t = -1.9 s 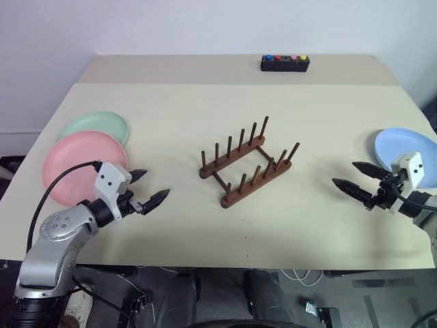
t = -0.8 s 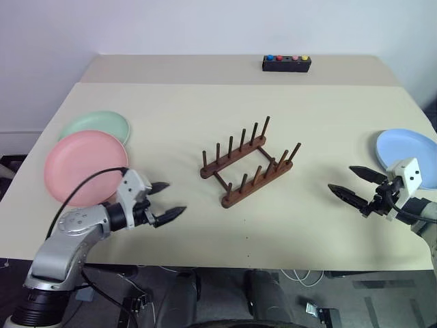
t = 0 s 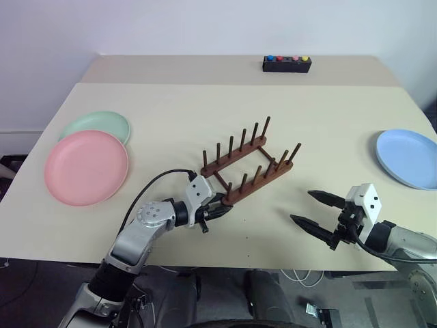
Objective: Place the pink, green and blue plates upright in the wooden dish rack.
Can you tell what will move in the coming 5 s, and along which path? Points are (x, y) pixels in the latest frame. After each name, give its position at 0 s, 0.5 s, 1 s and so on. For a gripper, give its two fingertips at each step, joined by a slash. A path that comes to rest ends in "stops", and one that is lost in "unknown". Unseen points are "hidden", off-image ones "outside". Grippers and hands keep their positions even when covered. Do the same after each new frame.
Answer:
wooden dish rack: (249, 164) (259, 162) (283, 166) (283, 165) (283, 165) (283, 161) (281, 151) (281, 150) stops
left gripper: (226, 194)/(234, 206) (228, 189)/(234, 199) (244, 184)/(247, 196) (243, 181)/(245, 196) (243, 189)/(246, 197) (244, 190)/(246, 192) (240, 176)/(242, 178) (235, 171)/(237, 173) (239, 180)/(241, 182) (240, 173)/(242, 175) (201, 165)/(211, 177)
right gripper: (290, 215)/(307, 191) (292, 217)/(310, 194) (294, 216)/(314, 195) (296, 213)/(315, 195) (304, 204)/(313, 194) (309, 193)/(311, 190) (310, 179)/(312, 177) (310, 178)/(312, 175) (308, 178)/(310, 176) (306, 177)/(308, 175) (292, 184)/(294, 181)

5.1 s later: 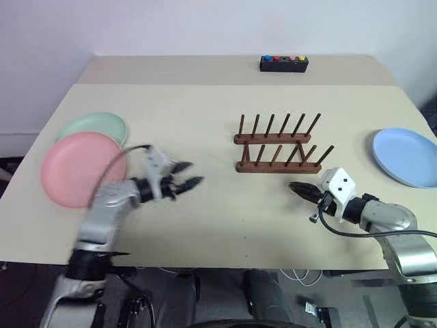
pink plate: (85, 168) (84, 168) (83, 168) (80, 164) (94, 151) (164, 90) (202, 75) (227, 79) (223, 79) (272, 36) (328, 61)
left gripper: (192, 163)/(203, 178) (132, 163)/(147, 169) (87, 182)/(96, 175) (60, 181)/(62, 177) (51, 161)/(54, 158) (117, 83)/(121, 80) (155, 64)/(159, 61) (178, 65)/(182, 64) (169, 56)/(185, 55) (89, 27)/(130, 18) (182, 138)/(206, 159)
right gripper: (289, 186)/(290, 182) (271, 182)/(275, 167) (254, 177)/(263, 149) (245, 175)/(256, 139) (244, 175)/(255, 138) (225, 155)/(237, 115) (212, 147)/(218, 110) (218, 137)/(216, 126) (218, 135)/(216, 126) (254, 96)/(252, 89) (321, 84)/(328, 81)

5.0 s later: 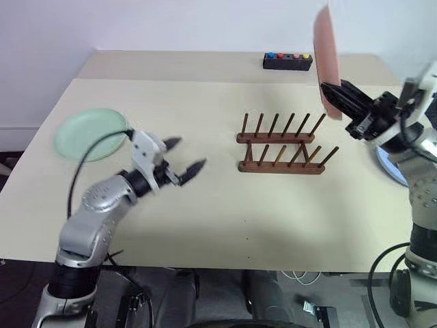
pink plate: (328, 61) (337, 82) (338, 88) (335, 93) (333, 109) (331, 124) stops
green plate: (91, 135) (91, 135) (91, 135) (91, 135) (91, 135) (91, 135) (91, 135) (91, 135) (96, 130) (121, 108) (191, 74)
left gripper: (182, 138)/(206, 159) (201, 163)/(221, 188) (206, 166)/(225, 191) (207, 167)/(226, 192) (207, 167)/(226, 192) (200, 161)/(221, 185) (161, 142)/(183, 154) (88, 155)/(92, 145) (74, 151)/(76, 147) (80, 116)/(82, 113) (140, 67)/(144, 65)
right gripper: (321, 84)/(328, 81) (339, 90)/(346, 90) (341, 94)/(348, 94) (342, 95)/(349, 95) (344, 98)/(352, 98) (353, 80)/(370, 74) (334, 61)/(367, 31) (247, 146)/(262, 107) (229, 165)/(240, 126) (226, 165)/(236, 126) (221, 149)/(229, 111)

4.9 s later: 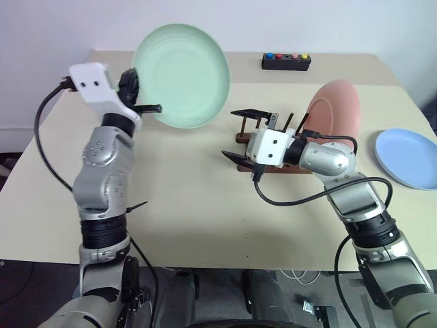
green plate: (181, 76) (233, 68) (228, 73) (229, 72) (266, 43) (281, 54) (290, 77) (297, 91) (299, 106) (299, 117) (300, 118)
left gripper: (131, 70)/(135, 68) (178, 55)/(182, 53) (176, 59)/(180, 58) (118, 43)/(150, 31) (147, 107)/(178, 115) (175, 139)/(201, 156) (197, 157)/(220, 179) (208, 166)/(228, 190) stops
right gripper: (221, 151)/(230, 113) (220, 141)/(225, 106) (224, 133)/(222, 121) (226, 127)/(224, 119) (256, 89)/(263, 84) (273, 85)/(283, 82) (286, 92)/(295, 90) (297, 95)/(304, 95) (295, 98)/(310, 96) (292, 99)/(317, 93) (295, 96)/(320, 84)

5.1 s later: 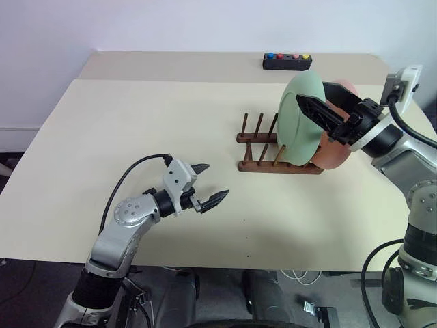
blue plate: hidden hidden (412, 159) (412, 159) (414, 159) (425, 104) (378, 28) (237, 46) (251, 82) (255, 95) (255, 115)
left gripper: (210, 165)/(230, 190) (213, 165)/(233, 191) (216, 165)/(236, 191) (217, 165)/(236, 191) (218, 165)/(236, 191) (216, 165)/(236, 191) (209, 160)/(229, 185) (189, 151)/(211, 173) (185, 150)/(208, 172) (188, 153)/(210, 175) (189, 154)/(210, 176)
right gripper: (296, 95)/(320, 82) (337, 100)/(368, 81) (389, 107)/(427, 81) (381, 143)/(407, 127) (380, 172)/(389, 165) (402, 122)/(406, 117) (369, 50)/(376, 47) (234, 55)/(242, 55) (246, 83)/(254, 83) (251, 90)/(258, 91) (245, 88)/(264, 89)

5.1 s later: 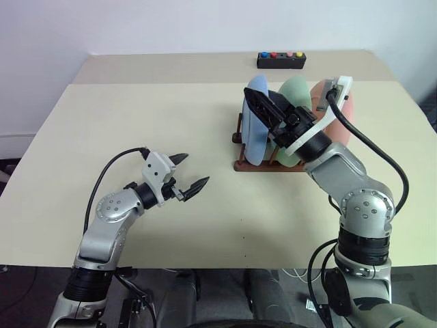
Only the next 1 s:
right gripper: (244, 87)/(265, 89) (247, 90)/(274, 77) (351, 121)/(387, 103)

